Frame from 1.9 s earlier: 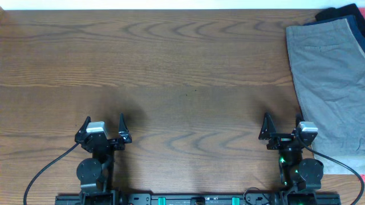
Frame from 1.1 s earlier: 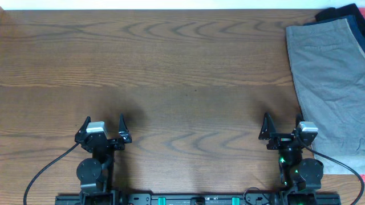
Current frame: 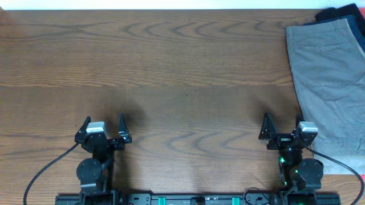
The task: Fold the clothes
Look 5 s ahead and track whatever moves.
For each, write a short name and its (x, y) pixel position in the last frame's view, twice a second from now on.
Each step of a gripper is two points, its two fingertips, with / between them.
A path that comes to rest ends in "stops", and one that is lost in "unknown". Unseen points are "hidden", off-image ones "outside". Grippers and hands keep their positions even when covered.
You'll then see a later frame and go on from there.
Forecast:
robot's right gripper: (267, 113)/(296, 114) (267, 113)/(296, 114) (249, 122)/(264, 117) (263, 112)/(282, 101) (275, 32)/(307, 37) (283, 28)/(313, 24) (281, 49)/(305, 41) (294, 53)/(305, 50) (302, 48)/(305, 47) (313, 36)/(313, 36) (289, 40)/(308, 39)

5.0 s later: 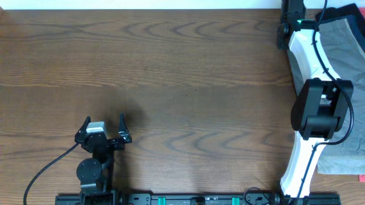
grey shorts: (333, 89) (333, 89) (333, 89) (333, 89) (333, 89) (334, 89) (335, 88) (335, 87) (284, 82) (229, 91) (196, 98)
robot's right gripper: (289, 40)/(308, 39) (279, 49)/(301, 47) (284, 55)/(301, 53) (296, 56)/(303, 55) (297, 54)/(303, 54) (303, 52)/(304, 52) (311, 43)/(311, 43) (311, 41)/(311, 41) (242, 38)/(242, 38) (152, 81)/(152, 81) (147, 96)/(164, 84)

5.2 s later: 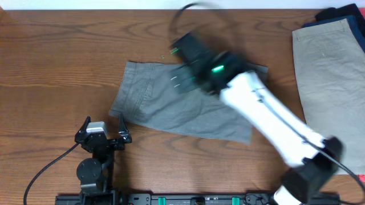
grey shorts: (196, 98) (196, 98) (196, 98) (196, 98) (197, 93) (199, 89) stops
robot's left gripper: (91, 118)/(121, 115) (91, 118)/(121, 115) (91, 118)/(121, 115) (91, 118)/(121, 115) (91, 118)/(121, 115) (91, 118)/(121, 115) (91, 118)/(121, 115) (91, 118)/(121, 115) (91, 118)/(121, 115) (126, 118)/(149, 124) (110, 102)/(137, 101)
robot's right gripper: (173, 80)/(200, 69) (245, 90)/(275, 92) (243, 113)/(266, 118) (243, 118)/(253, 121) (247, 106)/(247, 106) (243, 92)/(263, 96) (253, 90)/(279, 97) (293, 77)/(320, 89) stops

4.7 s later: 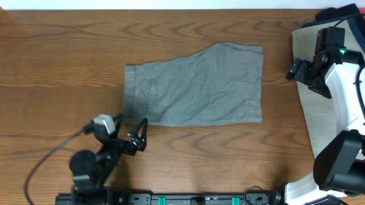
grey shorts: (200, 89) (200, 89) (200, 89) (200, 89) (201, 89) (199, 90) (167, 94) (166, 94) (174, 93) (179, 94) (167, 93)
robot's left gripper: (123, 115)/(146, 120) (110, 89)/(136, 86) (105, 92)/(127, 85) (119, 98)/(139, 92) (128, 96)/(141, 92) (135, 99)/(136, 99) (102, 96)/(103, 95) (105, 84)/(106, 84) (154, 81)/(155, 81) (168, 83)/(169, 83) (121, 81)/(122, 81)

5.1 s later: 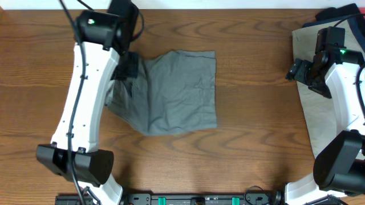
grey shorts: (164, 92) (148, 88) (152, 89) (161, 91) (174, 94) (170, 93) (165, 91) (171, 91) (185, 92) (184, 99) (170, 95)
robot's left gripper: (117, 76)/(118, 76) (101, 70)/(102, 70) (114, 70)/(115, 70) (142, 66)/(143, 66) (154, 82)/(155, 83) (138, 77)/(138, 77) (118, 77)/(119, 77) (140, 75)/(141, 75) (173, 75)/(174, 76) (166, 90)/(166, 90) (129, 78)/(130, 78)

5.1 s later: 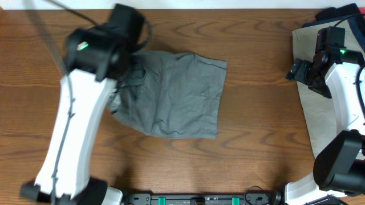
grey shorts: (168, 95) (121, 95) (116, 101) (121, 102) (141, 100) (144, 100) (146, 100) (146, 100) (146, 100) (147, 102) (148, 103)
robot's left gripper: (121, 78)/(122, 78) (71, 82)/(72, 82) (82, 83)/(83, 83) (105, 82)/(106, 82) (131, 80)/(132, 80) (149, 86)/(149, 86) (146, 90)/(161, 89) (157, 93)/(158, 93) (174, 111)/(175, 111) (174, 128)/(174, 128) (174, 113)/(174, 113)

